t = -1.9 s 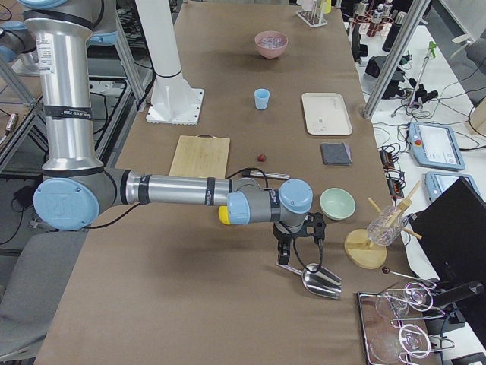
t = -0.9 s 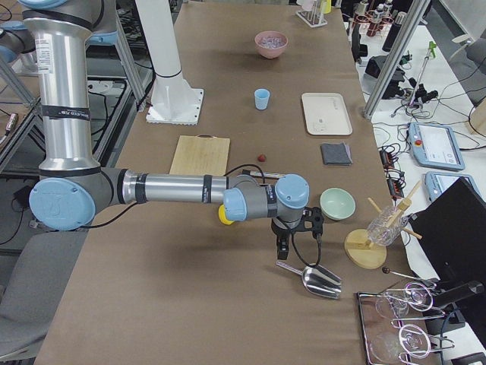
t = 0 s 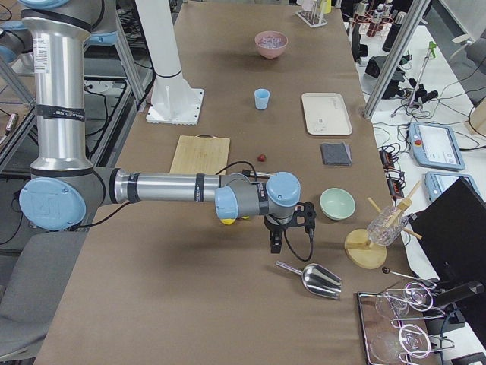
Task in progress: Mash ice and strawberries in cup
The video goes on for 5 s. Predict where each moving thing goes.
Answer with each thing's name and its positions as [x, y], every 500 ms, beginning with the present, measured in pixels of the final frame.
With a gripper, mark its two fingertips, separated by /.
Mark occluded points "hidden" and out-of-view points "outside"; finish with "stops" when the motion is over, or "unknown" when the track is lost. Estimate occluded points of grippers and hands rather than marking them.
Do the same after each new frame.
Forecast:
robot's left gripper: outside/[275, 5] [279, 2]/[275, 7] [278, 8]/[274, 14] [273, 18]/[272, 24] [271, 22]/[273, 28] [270, 24]/[277, 30] [266, 32]/[275, 37] [264, 37]/[273, 42] [262, 37]/[270, 43] [260, 39]/[267, 44] [259, 40]/[266, 45]

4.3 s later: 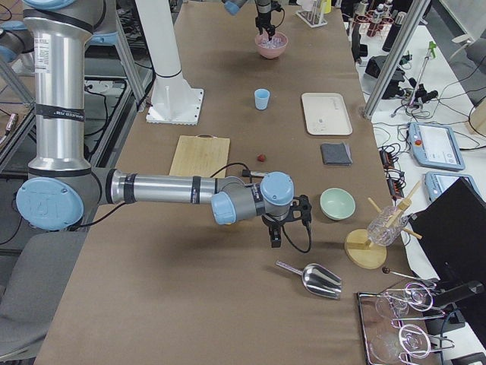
clear ice cube: [265, 40] [265, 40] [265, 40] [265, 40] [265, 40] [265, 40] [265, 38] [267, 37] [275, 36] [275, 52] [273, 72]
robot's left gripper: [260, 39]/[268, 44] [259, 39]/[267, 44] [259, 40]/[266, 45] [259, 41]/[266, 46] [260, 41]/[266, 45] [261, 42]/[265, 45] [262, 42]/[265, 44] [263, 38]/[267, 41] [273, 39]/[277, 42] [273, 53]/[276, 56] [271, 73]/[274, 76]

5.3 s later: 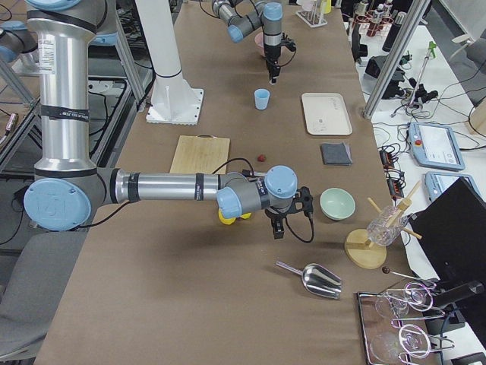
robot's left gripper: [271, 83]/[273, 85] [265, 88]/[267, 91] [262, 89]/[265, 93] [266, 77]/[270, 84] [274, 54]/[273, 62] [271, 43]/[266, 51] [269, 37]/[260, 45] [270, 39]/[261, 47] [269, 42]/[262, 48] [269, 44]/[263, 49] [267, 46]/[262, 51]
robot's right gripper: [273, 208]/[276, 233] [272, 209]/[276, 233] [272, 210]/[276, 234] [272, 210]/[276, 235] [273, 208]/[277, 232] [277, 198]/[283, 221] stops

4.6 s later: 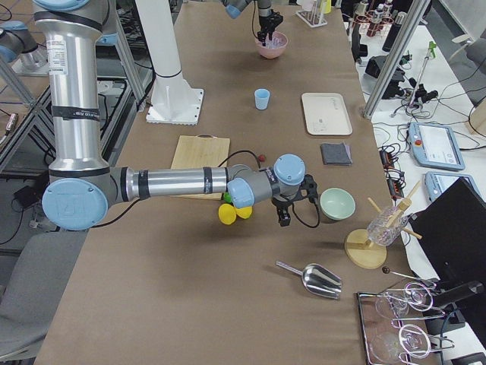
clear ice cube: [267, 44] [267, 44] [267, 44] [267, 43] [266, 43] [266, 56] [265, 69] [264, 79] hidden hidden hidden
robot's left gripper: [269, 44]/[263, 50] [267, 46]/[262, 51] [266, 47]/[263, 51] [265, 47]/[263, 49] [267, 43]/[265, 45] [276, 47]/[274, 49] [270, 64]/[269, 66] [263, 81]/[262, 83] [261, 88]/[260, 90] [263, 86]/[261, 91] [268, 74]/[265, 82]
robot's right gripper: [276, 198]/[281, 221] [276, 198]/[281, 221] [276, 197]/[281, 220] [274, 193]/[279, 216] [274, 192]/[279, 215] [277, 190]/[282, 213] [284, 182]/[291, 204] [288, 175]/[294, 197] stops

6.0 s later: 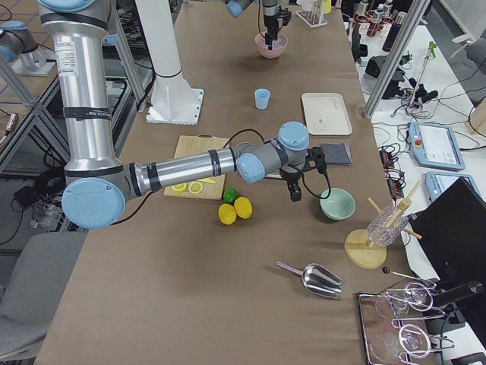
robot's left gripper: [274, 45]/[269, 54] [271, 38]/[266, 46] [267, 38]/[262, 46] [266, 39]/[263, 48] [266, 41]/[263, 49] [265, 42]/[262, 50] [264, 45]/[261, 53] [264, 46]/[261, 53] [263, 50]/[262, 52] [260, 51]/[260, 51] [263, 45]/[263, 45]

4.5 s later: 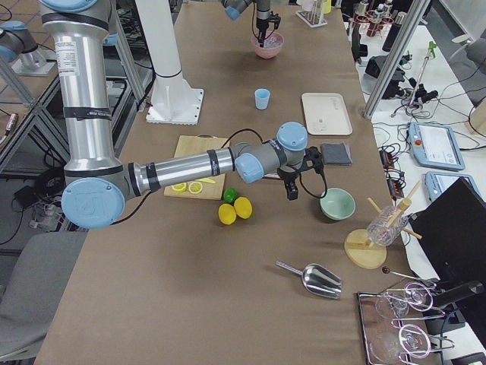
robot's left gripper: [260, 51]/[260, 51] [263, 45]/[263, 45] [270, 39]/[265, 46] [269, 43]/[263, 50] [266, 46]/[261, 52] stops

